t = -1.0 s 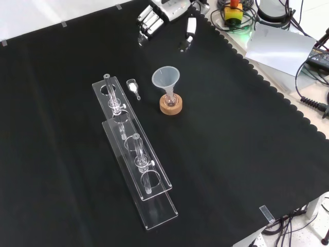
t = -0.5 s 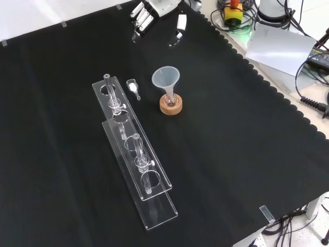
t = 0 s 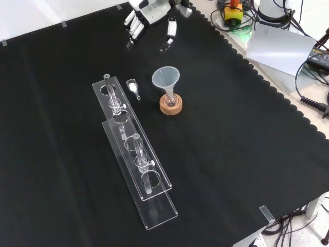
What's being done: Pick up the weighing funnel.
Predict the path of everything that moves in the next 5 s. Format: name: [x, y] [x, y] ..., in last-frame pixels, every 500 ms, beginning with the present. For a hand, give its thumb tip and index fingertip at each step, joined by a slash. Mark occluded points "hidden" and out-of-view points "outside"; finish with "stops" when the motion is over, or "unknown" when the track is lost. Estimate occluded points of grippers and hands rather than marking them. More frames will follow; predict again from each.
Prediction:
white five-fingered robot hand: [162, 50]/[128, 47] [154, 62]/[122, 61] [145, 73]/[116, 74] [144, 79]/[119, 78] [147, 80]/[122, 80] [147, 84]/[123, 83] [148, 85]/[123, 84] [146, 86]/[123, 85] stops

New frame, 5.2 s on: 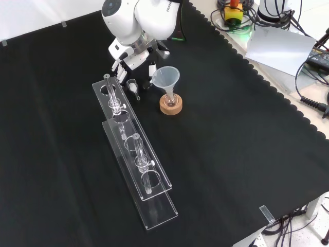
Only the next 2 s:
glass weighing funnel with white powder: [133, 88] [135, 88] [135, 84] [134, 79] [132, 69]
white five-fingered robot hand: [144, 87]/[123, 86] [143, 87]/[126, 87] [142, 84]/[127, 84] [140, 79]/[126, 79] [139, 69]/[124, 68]

